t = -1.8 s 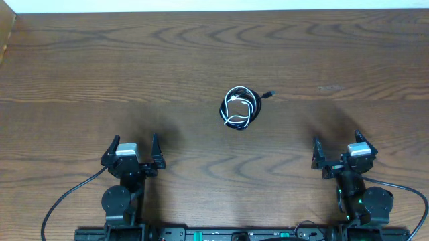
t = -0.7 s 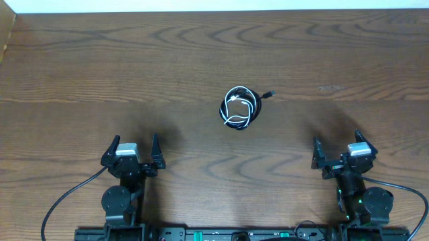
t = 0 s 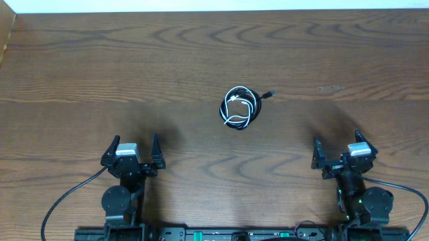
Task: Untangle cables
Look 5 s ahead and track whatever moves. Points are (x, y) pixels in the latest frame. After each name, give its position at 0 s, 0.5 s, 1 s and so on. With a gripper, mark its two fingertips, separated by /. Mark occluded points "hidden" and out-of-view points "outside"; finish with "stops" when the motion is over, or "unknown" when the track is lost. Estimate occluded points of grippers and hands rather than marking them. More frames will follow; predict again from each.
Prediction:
robot's left gripper: (121, 136)/(156, 135) (121, 136)/(156, 135) (121, 136)/(156, 135) (123, 134)/(158, 135) (122, 131)/(157, 131) (125, 118)/(161, 121) (156, 96)/(190, 102) (199, 94)/(225, 101) (224, 106)/(240, 115) (232, 112)/(239, 116) (234, 117)/(236, 118)
robot's right gripper: (315, 137)/(352, 131) (315, 137)/(352, 131) (315, 137)/(352, 131) (314, 137)/(350, 131) (302, 143)/(334, 133) (299, 135)/(328, 122) (297, 102)/(323, 95) (294, 94)/(318, 91) stops

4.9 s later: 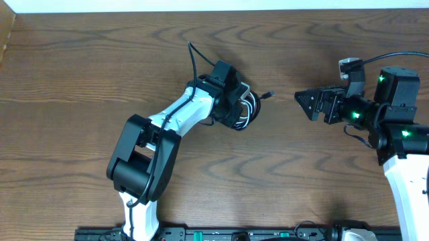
black cable: (243, 108) (243, 98) (230, 95) (230, 92) (232, 91) (245, 89) (264, 94) (274, 102) (258, 100) (254, 106) (255, 106)
white cable: (239, 106) (239, 99) (227, 98) (229, 95) (231, 93) (243, 90) (263, 100) (275, 115) (261, 112) (260, 118) (260, 118)
robot's left gripper: (232, 115)/(238, 120) (237, 106)/(238, 106) (240, 78)/(242, 79) (242, 75)/(243, 75) (245, 68)/(246, 67) (242, 66)/(243, 66) (225, 68)/(226, 68) (201, 64)/(202, 64) (206, 77)/(217, 76) (226, 80)/(240, 84) (241, 83)/(253, 90)
robot's right gripper: (296, 94)/(320, 91) (296, 94)/(317, 93) (274, 85)/(291, 84) (250, 79)/(265, 82) (240, 81)/(254, 83) (252, 87)/(259, 89) (279, 97)/(279, 97) (291, 103)/(291, 103) (272, 94)/(272, 94) (269, 103)/(269, 103) (269, 103)/(269, 103)

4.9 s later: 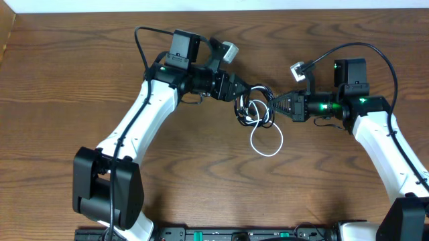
black cable: (255, 106) (256, 106) (263, 110) (245, 91) (242, 94) (239, 93) (249, 98) (253, 97) (243, 109) (239, 117) (236, 113)
white cable: (260, 118) (262, 119) (271, 126) (255, 92) (257, 98) (252, 90) (254, 88) (257, 90) (252, 103) (252, 112) (253, 107)
robot's left gripper: (240, 82)/(251, 89) (250, 91)/(259, 97) (258, 98)/(258, 98) (246, 86)/(247, 87) (242, 87)/(243, 88) (240, 85)/(241, 85) (241, 86)/(242, 86) (228, 71)/(229, 71) (232, 88)/(233, 88) (243, 96)/(244, 96) (199, 107)/(219, 106)
robot's right gripper: (269, 103)/(269, 103) (269, 103)/(269, 103) (269, 103)/(269, 103) (297, 109)/(297, 109) (276, 98)/(290, 98) (251, 88)/(265, 89) (253, 94)/(265, 99) (268, 100)/(283, 104) (293, 101)/(311, 108) (302, 103)/(323, 112) (303, 103)/(324, 112)

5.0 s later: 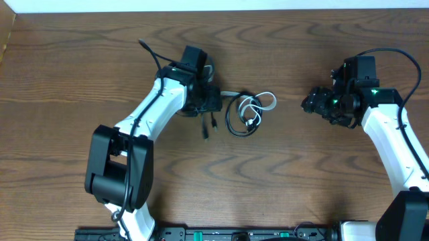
black cable: (237, 112) (233, 115) (237, 110) (241, 103) (245, 97) (247, 101) (240, 100) (232, 98) (221, 98) (210, 96) (230, 95)
white cable: (253, 106) (245, 113) (248, 107) (252, 100) (255, 94) (254, 100) (251, 100) (263, 104) (261, 106) (229, 99) (250, 98)
robot's left gripper: (203, 107)/(221, 105) (202, 95)/(224, 95) (224, 105)/(239, 103) (232, 104)/(233, 104) (243, 86)/(244, 86) (248, 89)/(249, 89) (249, 85)/(250, 85) (218, 85)/(219, 85) (216, 86)/(217, 86) (207, 84)/(208, 84) (233, 82)/(233, 82)
robot's right gripper: (303, 103)/(324, 112) (303, 103)/(325, 112) (303, 103)/(325, 112) (287, 100)/(306, 105) (261, 95)/(274, 97) (253, 90)/(263, 94) (262, 99)/(262, 99) (320, 117)/(320, 117) (368, 129)/(368, 129) (354, 112)/(363, 119) (285, 87)/(293, 89)

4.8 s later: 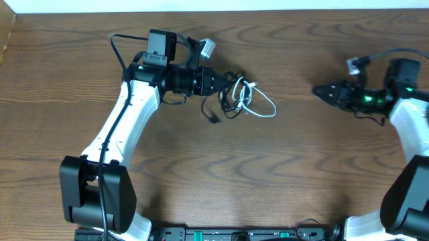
black cable: (229, 96) (232, 94) (234, 93) (248, 91) (271, 95) (265, 102) (263, 104) (265, 101) (275, 96) (271, 97) (260, 101)
white cable: (251, 98) (250, 97) (249, 97) (259, 100) (282, 106) (281, 109) (280, 110) (281, 108) (292, 107) (290, 107) (279, 106)
robot's left gripper: (229, 82)/(230, 82) (239, 81)/(239, 81) (244, 76)/(244, 76) (241, 70)/(242, 69) (207, 73)/(207, 72) (222, 82)/(240, 78) (245, 99)/(260, 95) (245, 91)/(246, 91) (229, 67)/(230, 67) (225, 79)/(238, 76) (235, 95)/(248, 93)
robot's right gripper: (310, 89)/(318, 92) (252, 87)/(263, 88) (239, 86)/(251, 90) (260, 99)/(263, 101) (288, 104)/(288, 104) (278, 107)/(278, 107) (278, 106)/(279, 106) (284, 105)/(284, 105) (299, 104)/(299, 104) (286, 101)/(286, 101) (275, 104)/(275, 104)

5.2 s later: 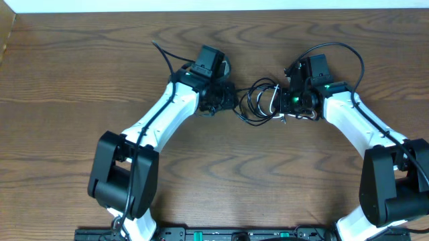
black cable: (258, 102) (258, 96) (263, 90) (264, 91) (216, 102) (238, 104) (228, 96) (233, 90) (237, 87) (232, 87) (199, 103)
white cable: (278, 106) (275, 101) (275, 94) (277, 95) (233, 109) (246, 103) (234, 98) (234, 92) (239, 88) (248, 84) (215, 100)
robot's left gripper: (229, 102)/(237, 101) (225, 99)/(226, 99) (223, 99)/(224, 99) (233, 89)/(234, 89) (239, 84)/(240, 84) (242, 82)/(243, 82) (243, 78)/(244, 78) (250, 74)/(251, 74) (239, 72)/(240, 71) (195, 92)/(196, 92) (170, 94)/(171, 94)
robot's right gripper: (275, 104)/(275, 104) (272, 78)/(272, 78) (312, 63)/(312, 63) (312, 71)/(312, 71) (311, 84)/(323, 91) (279, 79)/(289, 83) (244, 79)/(252, 84) (230, 73)/(236, 77) (236, 82)/(236, 82) (275, 66)/(275, 66) (308, 70)/(308, 70)

